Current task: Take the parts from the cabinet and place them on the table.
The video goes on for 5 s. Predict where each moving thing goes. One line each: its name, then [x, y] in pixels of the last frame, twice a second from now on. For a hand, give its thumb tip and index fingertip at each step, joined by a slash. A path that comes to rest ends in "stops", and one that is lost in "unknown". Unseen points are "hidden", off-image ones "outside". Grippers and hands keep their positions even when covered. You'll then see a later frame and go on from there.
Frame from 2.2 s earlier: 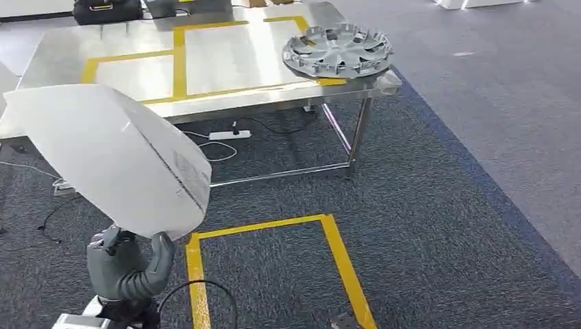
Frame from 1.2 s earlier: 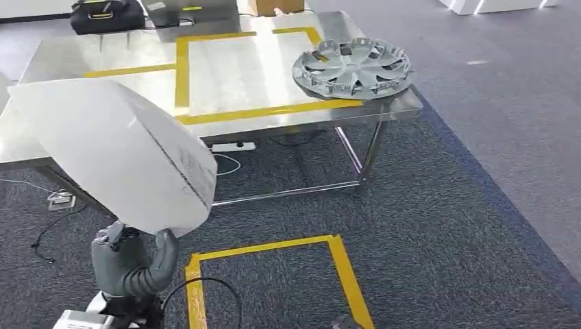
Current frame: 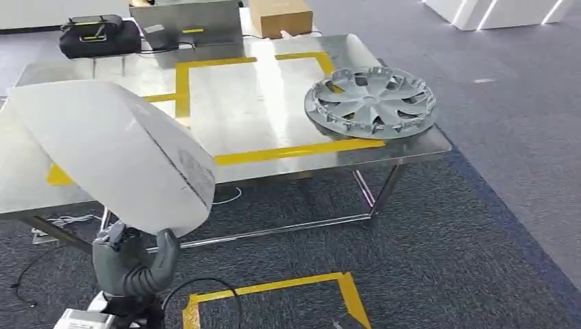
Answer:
white curved plastic cover: [122, 153] [129, 152] [132, 150] [150, 150] [154, 149] [159, 151] stops
left robot hand: [166, 233]/[146, 212] [169, 231]/[149, 210] [171, 229]/[151, 208] [179, 228]/[160, 207] [181, 228]/[163, 207] [184, 229]/[166, 208] stops

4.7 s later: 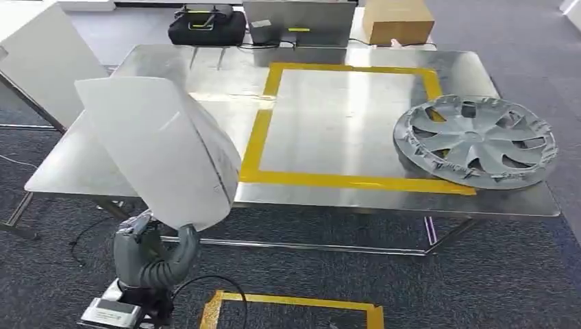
white curved plastic cover: [163, 149] [162, 150] [160, 151] [160, 150] [161, 150] [160, 149] [165, 151] [207, 152] [303, 149] [356, 139] [245, 106]
left robot hand: [188, 227]/[170, 206] [187, 227]/[169, 206] [186, 228]/[168, 207] [186, 228]/[168, 207] [186, 228]/[168, 207] [184, 227]/[166, 206] [188, 229]/[170, 208] [213, 218]/[199, 198] [269, 189]/[267, 172] [298, 157]/[305, 142] [208, 132]/[210, 116]

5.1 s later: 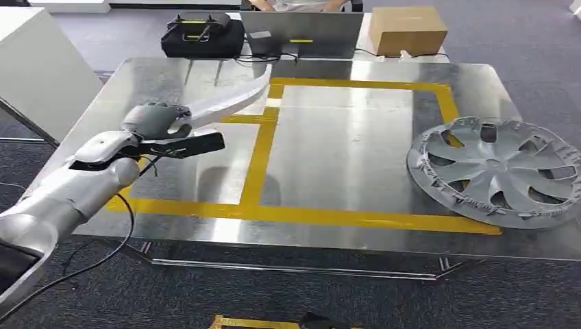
white curved plastic cover: [223, 100] [242, 161] [243, 175] [254, 154] [259, 134] [260, 116] [264, 97] [302, 85] [345, 77] [407, 83] [455, 92]
left robot hand: [189, 129]/[190, 113] [156, 138]/[174, 91] [169, 162]/[174, 106] [86, 244]/[158, 155] [64, 285]/[169, 180] [78, 296]/[182, 191] [81, 286]/[173, 192] [79, 283]/[175, 190] [79, 282]/[177, 190] [81, 283]/[180, 192] [85, 281]/[185, 192]

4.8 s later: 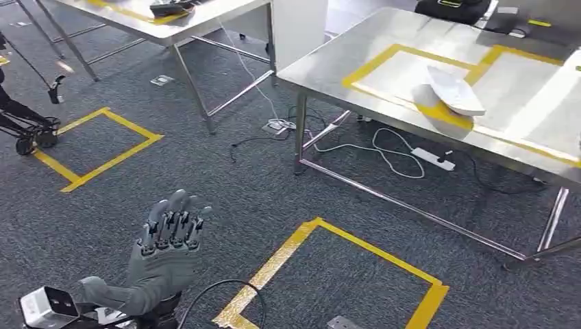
left robot hand: [82, 283]/[182, 193] [90, 279]/[191, 190] [99, 276]/[200, 187] [102, 277]/[203, 186] [109, 279]/[210, 186] [119, 280]/[221, 187] [122, 280]/[226, 187] stops

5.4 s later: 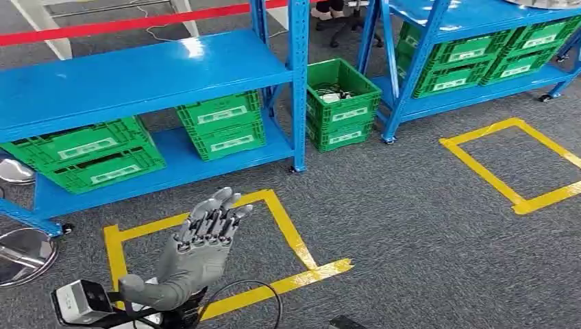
left robot hand: [123, 280]/[227, 190] [124, 280]/[228, 191] [125, 281]/[229, 192] [116, 283]/[219, 191] [112, 283]/[214, 191] [113, 281]/[214, 191] [113, 281]/[214, 191] [111, 282]/[212, 191] [111, 282]/[212, 191] [113, 280]/[214, 191] [132, 276]/[217, 196]

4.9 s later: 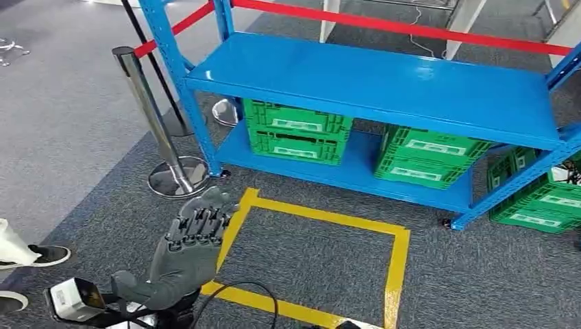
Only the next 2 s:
left robot hand: [114, 275]/[215, 189] [204, 278]/[222, 224] [211, 299]/[189, 268] outside outside

